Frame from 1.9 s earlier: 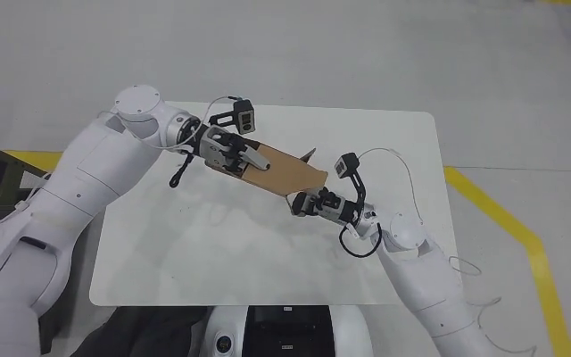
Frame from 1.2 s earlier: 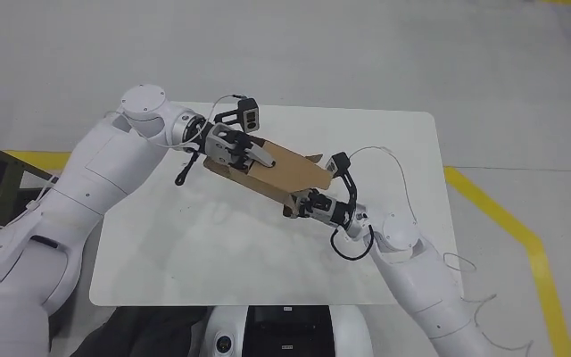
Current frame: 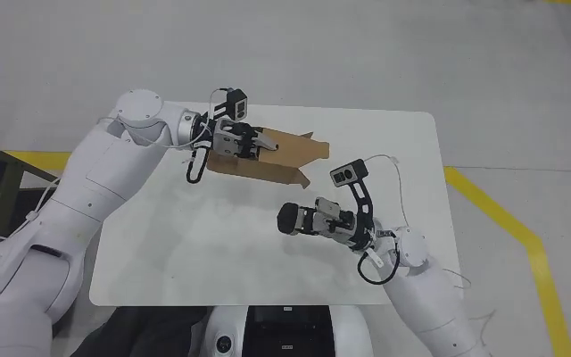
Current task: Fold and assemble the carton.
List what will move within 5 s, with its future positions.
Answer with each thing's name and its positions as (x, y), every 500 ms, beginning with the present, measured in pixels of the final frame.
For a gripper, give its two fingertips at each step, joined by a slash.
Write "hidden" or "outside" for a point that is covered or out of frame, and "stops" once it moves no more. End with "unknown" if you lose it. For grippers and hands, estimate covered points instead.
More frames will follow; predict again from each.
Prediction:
brown cardboard carton: (265, 157) (260, 175) (262, 180) (263, 177) (262, 180) (261, 182) (260, 180) (259, 179) stops
robot's left gripper: (279, 148)/(279, 148) (269, 171)/(270, 170) (276, 174)/(276, 173) (270, 165)/(270, 165) (274, 184)/(274, 183) (270, 171)/(270, 170) (269, 169)/(269, 169) (267, 168)/(267, 167) (269, 169)/(269, 169) (270, 168)/(270, 168) (267, 164)/(267, 164)
robot's right gripper: (320, 203)/(277, 215) (341, 188)/(295, 194) (325, 197)/(280, 203) (357, 182)/(303, 186) (381, 151)/(324, 160) (366, 169)/(305, 184) (356, 174)/(295, 189) (366, 173)/(301, 186) (355, 175)/(293, 187) (347, 172)/(286, 187) (343, 167)/(283, 186)

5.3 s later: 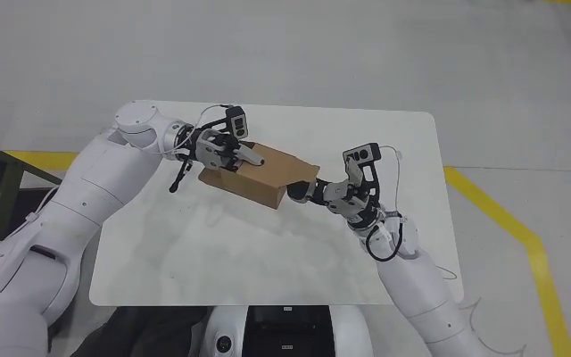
brown cardboard carton: (257, 174) (257, 177) (254, 176) (251, 178) (251, 178) (250, 178) (249, 178) (247, 178) (249, 182) (250, 184) (244, 180)
robot's left gripper: (265, 164)/(265, 164) (267, 170)/(267, 169) (265, 167)/(265, 167) (262, 174)/(262, 173) (265, 171)/(265, 171) (263, 169)/(263, 168) (262, 167)/(262, 166) (262, 169)/(262, 169) (263, 173)/(263, 173) (265, 177)/(265, 176) (260, 171)/(260, 170)
robot's right gripper: (351, 161)/(289, 180) (341, 165)/(280, 186) (375, 160)/(305, 177) (399, 169)/(320, 179) (345, 165)/(286, 183) (346, 166)/(286, 184) (333, 174)/(279, 191) (333, 172)/(279, 188) (334, 169)/(280, 186) (334, 169)/(278, 187) (350, 170)/(292, 185)

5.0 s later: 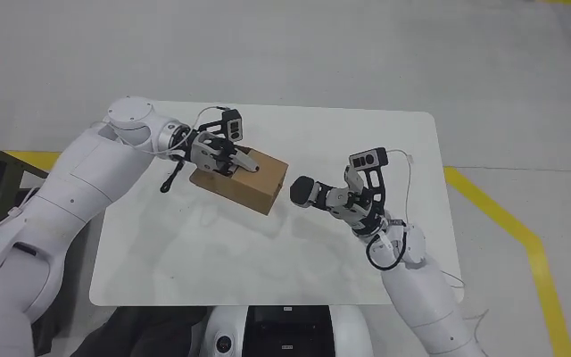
brown cardboard carton: (244, 180) (242, 194) (242, 193) (239, 189) (236, 185) (235, 182) (239, 183) (243, 183) (241, 193) (237, 205) (247, 200)
robot's left gripper: (260, 171)/(260, 170) (259, 188)/(259, 188) (258, 186)/(258, 186) (258, 186)/(258, 186) (253, 177)/(253, 176) (251, 171)/(251, 170) (251, 171)/(251, 170) (256, 172)/(256, 172) (266, 177)/(266, 176) (261, 199)/(261, 199) (266, 186)/(266, 186)
robot's right gripper: (350, 170)/(292, 185) (342, 177)/(298, 191) (340, 184)/(299, 193) (340, 184)/(299, 193) (332, 196)/(296, 190) (324, 202)/(296, 186) (324, 202)/(296, 186) (324, 202)/(296, 186) (325, 192)/(311, 170) (318, 186)/(322, 164) (325, 182)/(331, 164)

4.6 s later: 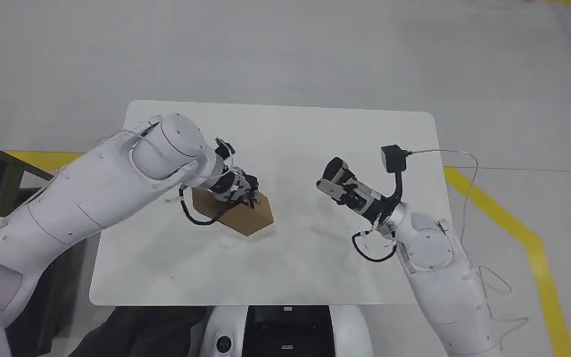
brown cardboard carton: (236, 207) (249, 198) (261, 190) (269, 192) (269, 192) (269, 192) (269, 192) (269, 192) (269, 192) (267, 193) (264, 195)
robot's left gripper: (260, 201)/(261, 201) (267, 181)/(268, 181) (274, 188)/(288, 182) (269, 190)/(317, 163) (257, 155)/(295, 121) (200, 122)/(240, 117) (170, 121)/(218, 127) (164, 121)/(211, 124) (144, 111)/(195, 133) (155, 105)/(202, 142) (155, 105)/(202, 142)
robot's right gripper: (319, 185)/(324, 165) (327, 181)/(332, 163) (332, 181)/(337, 164) (327, 181)/(334, 163) (324, 183)/(332, 163) (317, 185)/(326, 164) (301, 186)/(318, 162) (276, 195)/(306, 165) (244, 214)/(282, 177) (235, 217)/(269, 183) (251, 193)/(252, 193)

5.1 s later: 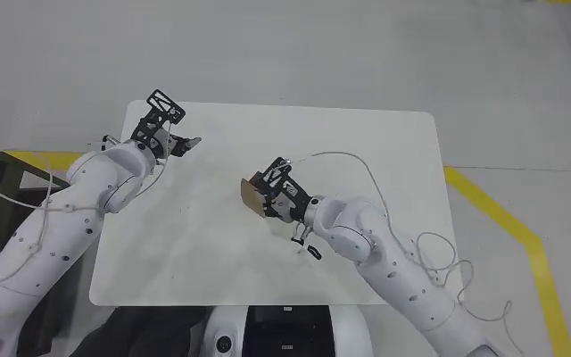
brown cardboard carton: (262, 195) (271, 199) (285, 188) (285, 188) (289, 184) (294, 169) (294, 168) (302, 166) (307, 166) (309, 162) (299, 164)
robot's right gripper: (255, 192)/(256, 192) (268, 198)/(268, 198) (270, 203)/(284, 167) (261, 263)/(282, 205) (268, 239)/(291, 197) (279, 203)/(310, 172) (280, 179)/(320, 164) (302, 175)/(319, 170) (314, 169)/(334, 166) (316, 161)/(334, 160) (311, 156)/(312, 156)

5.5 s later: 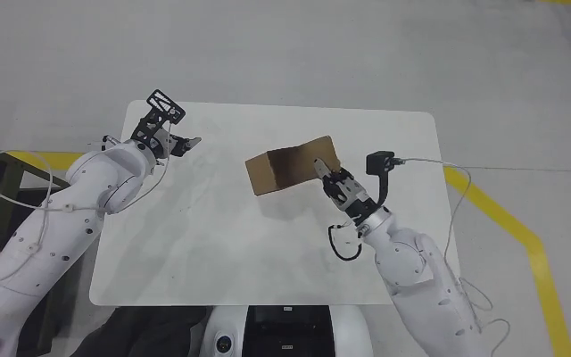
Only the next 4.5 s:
brown cardboard carton: (290, 167) (289, 167) (289, 167) (288, 168) (269, 172) (270, 170) (266, 165) (264, 165) stops
robot's left gripper: (155, 105)/(202, 142) (155, 105)/(202, 142) (172, 106)/(214, 145) (201, 125)/(223, 178) (215, 136)/(227, 194) (215, 136)/(228, 194) (228, 150)/(235, 208) (235, 150)/(241, 206) (238, 149)/(242, 203) (241, 156)/(244, 199)
robot's right gripper: (315, 160)/(316, 160) (320, 158)/(320, 158) (320, 158)/(320, 158) (317, 160)/(317, 160) (298, 167)/(298, 167) (299, 167)/(299, 167) (293, 166)/(293, 166) (292, 166)/(292, 166) (288, 167)/(288, 167) (286, 168)/(286, 168)

